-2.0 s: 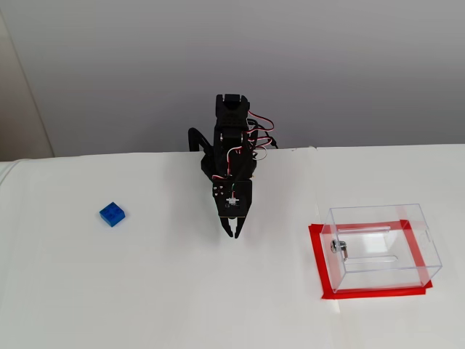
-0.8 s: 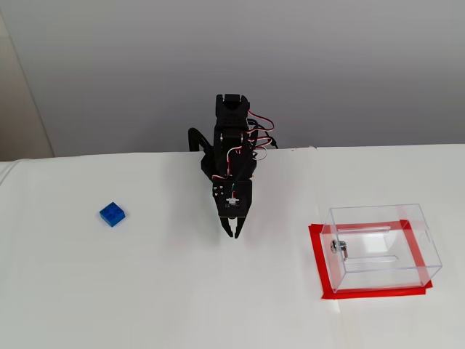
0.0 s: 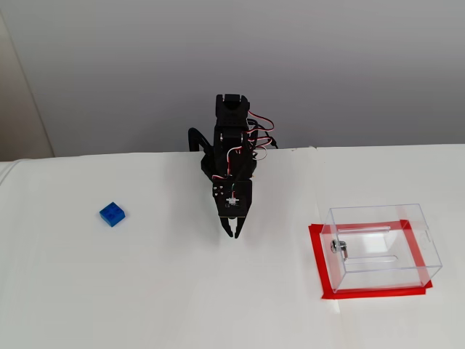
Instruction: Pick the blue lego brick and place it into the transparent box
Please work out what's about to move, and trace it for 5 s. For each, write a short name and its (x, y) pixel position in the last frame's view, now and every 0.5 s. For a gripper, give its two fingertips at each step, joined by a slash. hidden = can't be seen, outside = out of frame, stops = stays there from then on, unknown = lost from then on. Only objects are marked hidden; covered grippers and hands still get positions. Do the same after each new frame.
gripper: (233, 236)/(233, 236) (233, 236)/(233, 236) (233, 236)/(233, 236) (233, 236)/(233, 236) (227, 236)/(227, 236) (203, 232)/(203, 232) (184, 225)/(184, 225) (164, 214)/(164, 214) (148, 198)/(148, 198) (144, 192)/(144, 192) (148, 191)/(148, 191)

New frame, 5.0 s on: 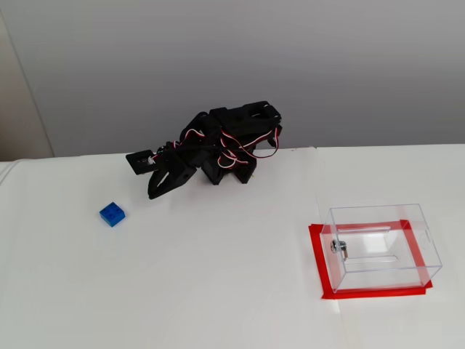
gripper: (149, 191)/(149, 191) (143, 189)/(143, 189) (122, 193)/(122, 193) (115, 202)/(109, 194) (106, 203)/(94, 190) (99, 218)/(82, 203) (103, 229)/(85, 214) (110, 229)/(95, 218) (117, 224)/(103, 213) stops

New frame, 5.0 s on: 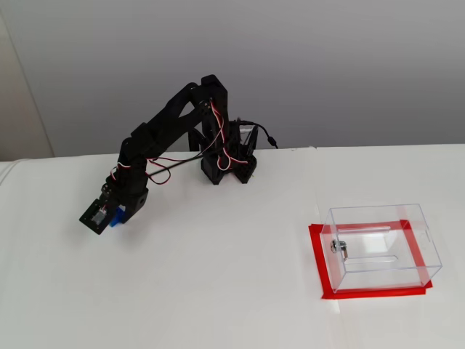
blue lego brick: (113, 215) (114, 216) (114, 216) (112, 209) (110, 200) (133, 201) (202, 221) (262, 223) (315, 214) (345, 211) (366, 211)
gripper: (120, 223)/(105, 213) (120, 224)/(109, 216) (120, 224)/(111, 218) (114, 224)/(105, 217) (116, 213)/(107, 205) (138, 216)/(126, 209) (199, 237)/(185, 235) (270, 237)/(257, 239) (318, 221)/(309, 227) (348, 212)/(342, 220) (370, 211)/(365, 219)

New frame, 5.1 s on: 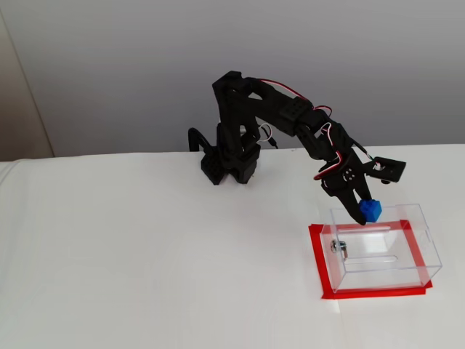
blue lego brick: (370, 211) (382, 217) (381, 229) (372, 244) (362, 260) (358, 266) stops
gripper: (371, 213)/(366, 221) (386, 222)/(383, 231) (387, 223)/(384, 232) (388, 222)/(382, 239) (388, 222)/(382, 239) (385, 221)/(385, 222) (380, 224)/(380, 224) (336, 224)/(335, 224) (272, 218)/(271, 218) (242, 218)/(241, 218) (232, 227)/(231, 227)

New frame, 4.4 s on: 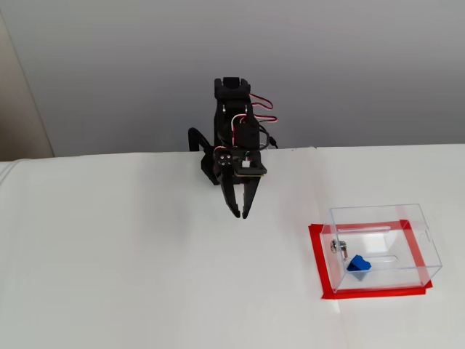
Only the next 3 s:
gripper: (245, 218)/(244, 218) (232, 224)/(231, 224) (231, 240)/(230, 240) (238, 239)/(237, 239) stops

